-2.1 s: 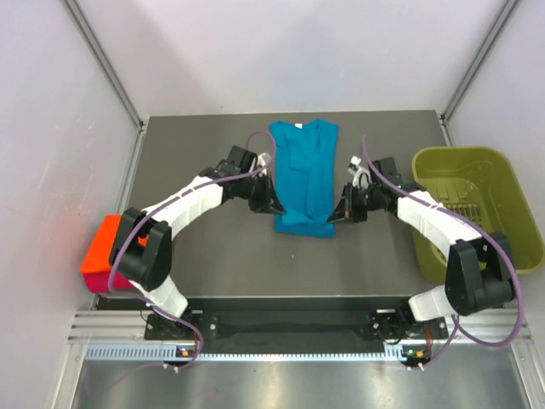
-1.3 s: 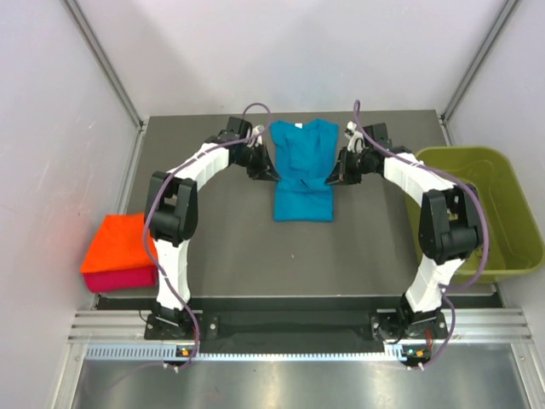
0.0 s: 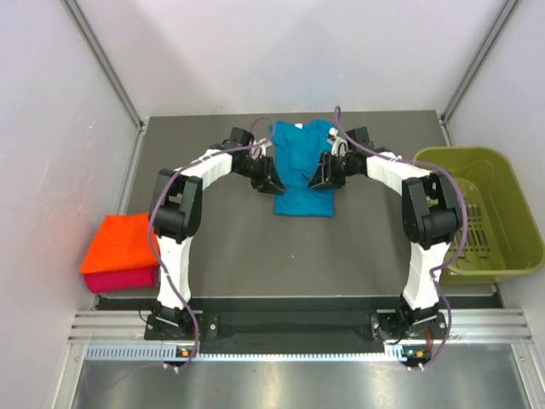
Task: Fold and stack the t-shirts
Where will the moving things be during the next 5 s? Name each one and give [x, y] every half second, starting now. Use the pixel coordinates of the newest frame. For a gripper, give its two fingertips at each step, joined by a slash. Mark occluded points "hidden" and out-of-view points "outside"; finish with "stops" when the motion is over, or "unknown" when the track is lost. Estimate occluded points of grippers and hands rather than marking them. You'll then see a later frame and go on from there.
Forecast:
robot's left gripper: [284, 193]/[287, 191] [287, 204]/[290, 202] [285, 203]/[291, 200] [269, 198]/[279, 190] [276, 212]/[286, 204] [276, 215]/[285, 207] [280, 212]/[280, 212] [280, 210]/[280, 210] [286, 207]/[286, 207] [283, 163]/[283, 163] [287, 145]/[287, 145]
robot's right gripper: [309, 187]/[315, 188] [309, 192]/[314, 193] [313, 145]/[319, 146] [337, 205]/[346, 212] [329, 204]/[338, 212] [322, 206]/[331, 213] [323, 210]/[325, 212] [326, 209]/[326, 209] [330, 208]/[330, 208] [328, 164]/[329, 164] [325, 142]/[325, 142]

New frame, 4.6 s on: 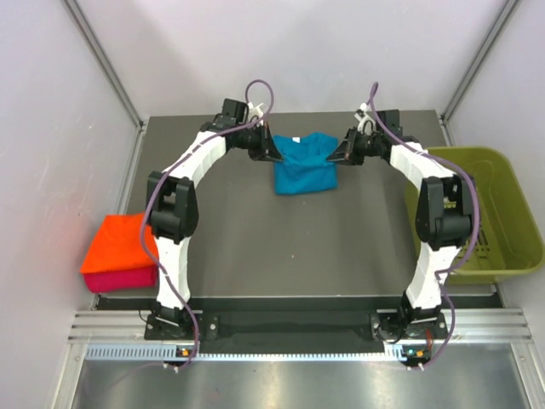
teal t-shirt: [305, 164] [304, 160] [303, 156] [303, 156] [303, 156] [303, 156] [304, 156] [306, 157] [275, 162] [226, 175] [171, 179]
robot's left gripper: [284, 160]/[284, 160] [288, 139]/[288, 139] [280, 137]/[288, 135] [263, 140]/[278, 136] [254, 157]/[265, 150] [274, 154]/[284, 148] [289, 158]/[293, 155] [294, 160]/[294, 160] [275, 158]/[275, 158] [211, 162]/[212, 162] [172, 175]/[172, 175]
robot's right gripper: [328, 160]/[328, 160] [324, 138]/[324, 138] [321, 134]/[328, 138] [325, 121]/[333, 124] [317, 146]/[326, 150] [314, 154]/[324, 158] [313, 156]/[323, 160] [313, 156]/[323, 160] [337, 141]/[349, 144] [370, 143]/[386, 150] [367, 156]/[381, 166]

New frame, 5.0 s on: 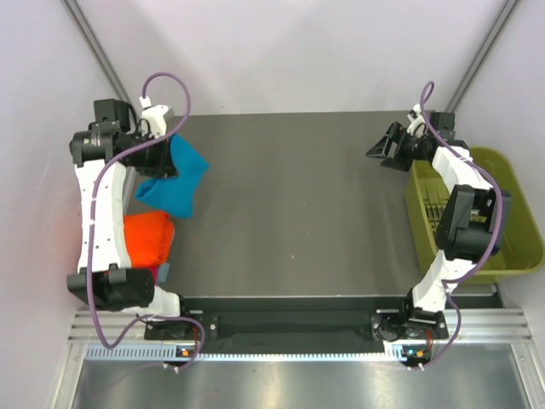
teal t-shirt: [172, 177] [155, 198] [145, 210] [146, 214] [148, 218] [148, 230] [140, 235] [135, 237] [125, 205] [142, 211] [146, 227]
robot's left gripper: [176, 174]/[176, 174] [152, 187]/[152, 187] [132, 197]/[132, 197] [135, 202]/[136, 202] [138, 207]/[138, 207] [139, 220]/[139, 220] [123, 225]/[124, 225] [117, 227]/[118, 227] [116, 196]/[116, 196] [136, 200]/[136, 200] [142, 211]/[142, 211]

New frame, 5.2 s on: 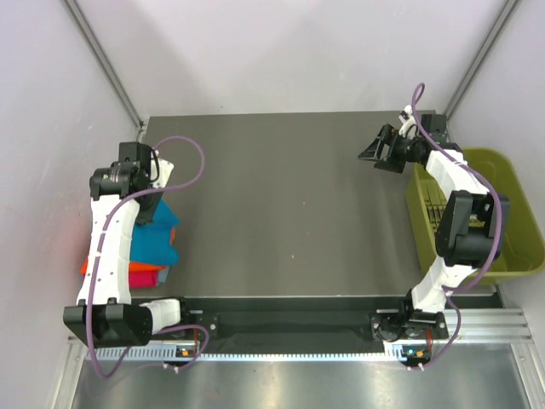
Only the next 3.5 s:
teal t-shirt: [147, 233] [145, 237] [142, 239] [138, 236] [133, 235] [133, 239] stops
robot's left gripper: [139, 222]/[139, 222] [126, 226]/[126, 226] [119, 230]/[119, 230] [117, 226]/[117, 226] [107, 223]/[113, 224] [97, 171]/[129, 171] [139, 118]/[169, 117] [156, 138]/[183, 133]
robot's right gripper: [359, 157]/[374, 165] [359, 157]/[374, 165] [359, 158]/[374, 166] [359, 158]/[374, 166] [360, 157]/[375, 166] [362, 157]/[377, 165] [395, 117]/[425, 120] [439, 132]/[479, 140]

